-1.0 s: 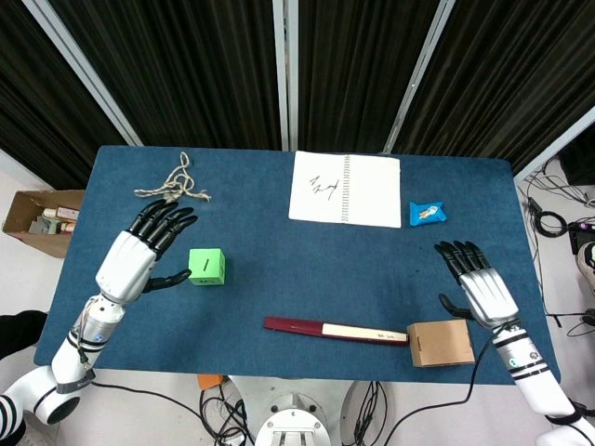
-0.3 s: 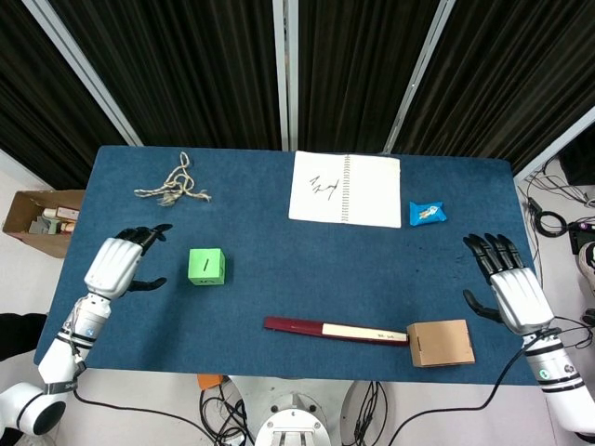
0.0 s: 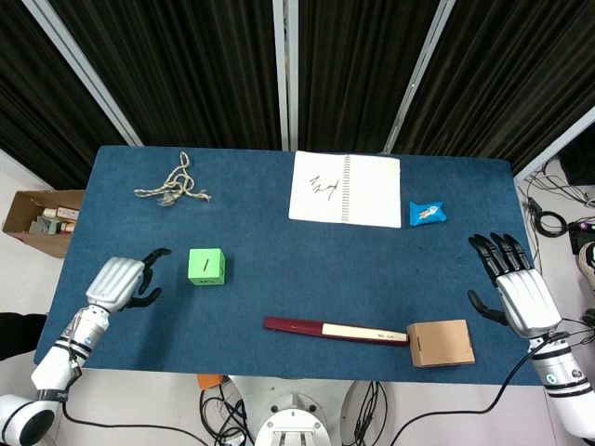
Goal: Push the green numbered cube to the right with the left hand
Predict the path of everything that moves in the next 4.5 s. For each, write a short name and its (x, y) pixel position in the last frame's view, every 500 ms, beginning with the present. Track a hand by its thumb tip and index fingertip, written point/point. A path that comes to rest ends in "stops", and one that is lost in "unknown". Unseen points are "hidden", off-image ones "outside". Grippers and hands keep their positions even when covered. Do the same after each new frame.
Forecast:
green numbered cube: (206, 267) (206, 267) (207, 266) (217, 262) (225, 256) (238, 256) (240, 260) (237, 265) stops
left robot hand: (160, 290)/(171, 252) (160, 294)/(174, 266) (177, 279)/(191, 255) (189, 269)/(205, 247) (211, 257)/(228, 238) (235, 259)/(255, 242) (234, 276)/(256, 259) (226, 285)/(249, 267) (220, 268)/(241, 229) (148, 265)/(150, 213)
right robot hand: (470, 292)/(470, 239) (472, 287)/(469, 239) (479, 284)/(472, 239) (482, 284)/(476, 240) (485, 285)/(480, 241) (487, 287)/(482, 242) (487, 288)/(480, 244) (486, 290)/(480, 246) (487, 293)/(484, 247) (489, 290)/(491, 240)

